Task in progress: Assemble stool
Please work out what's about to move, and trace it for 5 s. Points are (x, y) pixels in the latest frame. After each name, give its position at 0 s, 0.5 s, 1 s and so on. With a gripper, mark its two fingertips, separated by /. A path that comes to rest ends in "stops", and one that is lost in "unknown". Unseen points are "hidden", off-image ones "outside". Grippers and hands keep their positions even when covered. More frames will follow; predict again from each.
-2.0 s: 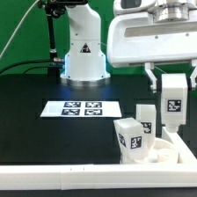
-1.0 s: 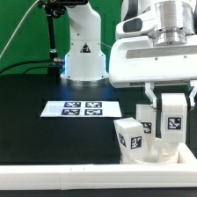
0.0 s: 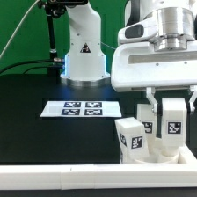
white stool leg: (174, 125) (169, 126) (170, 129) (171, 131) stops
gripper: (164, 114)/(185, 114) (159, 116)/(180, 115) (159, 120)/(180, 120) (161, 121)/(181, 120) (154, 121)/(188, 120) (151, 121)/(191, 120) (151, 118)/(192, 117) (140, 116)/(181, 114) (147, 115)/(188, 115) (154, 112)/(192, 113) (152, 122)/(189, 126)

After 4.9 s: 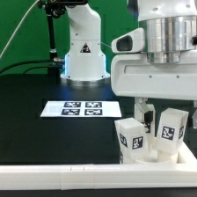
white stool leg: (171, 133) (170, 133) (170, 134) (171, 135) (172, 137) (171, 138) (172, 138) stops
white stool leg: (133, 140) (133, 141) (131, 140) (129, 138) stops
white stool leg: (145, 127) (145, 127) (147, 127) (151, 128) (153, 128) (149, 127) stops
gripper: (152, 122)/(190, 126) (160, 123)/(179, 125) (160, 124)/(177, 127) (162, 125)/(168, 130) (168, 125)/(164, 131) (178, 127)/(171, 133) (176, 116)/(179, 125) (172, 112)/(193, 117) (164, 116)/outside (157, 120)/(195, 117) (160, 133)/(186, 127)

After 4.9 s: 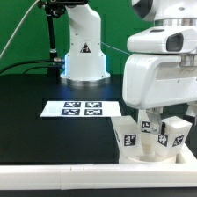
white stool leg: (172, 139) (172, 139) (170, 139) (166, 139) (163, 139) (162, 139) stops
white stool leg: (149, 127) (150, 127) (151, 127) stops
gripper: (161, 133)/(187, 126) (162, 132)/(180, 128) (159, 132)/(180, 132) (155, 131)/(174, 135) (155, 130)/(169, 134) (164, 129)/(163, 136) (171, 129)/(165, 134) (173, 114)/(178, 121) (166, 113)/(194, 115) (156, 115)/outside (150, 117)/(191, 115)

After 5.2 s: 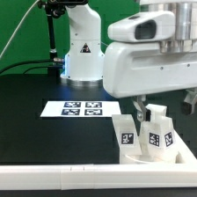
white stool leg: (161, 139) (161, 139) (161, 139) (165, 138) (163, 139) (161, 141) (161, 142) (168, 143) (172, 143) (171, 143) (171, 142)
white stool leg: (127, 137) (127, 137) (127, 137) (128, 136) (126, 132) (127, 132) (127, 131) (126, 134) (129, 132) (129, 133) (127, 135)
white stool leg: (152, 128) (152, 128) (152, 128) (154, 127) (158, 126) (160, 127) (160, 127) (154, 127) (156, 127) (156, 127) (155, 127)
gripper: (149, 121)/(182, 114) (148, 123)/(174, 115) (149, 136)/(178, 129) (157, 134)/(174, 132) (153, 132)/(174, 134) (152, 134)/(169, 140) (155, 133)/(167, 142) (170, 134)/(166, 143) (174, 134)/(171, 142) (176, 135)/(170, 141) (177, 135)/(170, 138)

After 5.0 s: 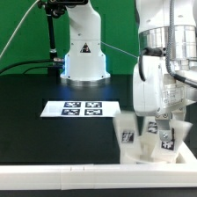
white stool leg: (171, 142) (168, 140) (168, 140) (168, 140) (168, 140) (168, 140) (168, 140) (168, 140) (168, 141) (166, 142) (160, 143)
white stool leg: (127, 135) (125, 137) (125, 137) (125, 137) (125, 137) (125, 137) (125, 137) (125, 137) (126, 134) (128, 131) (132, 125)
white stool leg: (155, 127) (150, 127) (150, 127) (150, 127) (150, 127) (150, 127) (150, 127) (150, 127) (152, 127) (157, 127) (169, 129)
gripper: (177, 135)/(170, 138) (185, 128)/(182, 136) (180, 113)/outside (168, 108)/outside (159, 111)/outside (170, 115)/outside (164, 115)/(182, 112) (162, 129)/(175, 121) (161, 135)/(176, 128) (162, 132)/(175, 130) (152, 133)/(173, 135)

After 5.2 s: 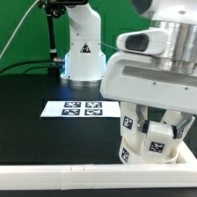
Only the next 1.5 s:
white stool leg: (158, 144) (143, 143) (134, 142) (133, 140)
white stool leg: (134, 123) (140, 125) (141, 126) (141, 127)
white stool leg: (174, 129) (177, 135) (173, 138) (173, 138)
round white stool seat: (149, 152) (150, 154) (148, 156) (147, 156)
gripper: (149, 133)/(171, 137) (140, 131)/(161, 137) (128, 129)/(139, 137) (124, 127)/(142, 140)

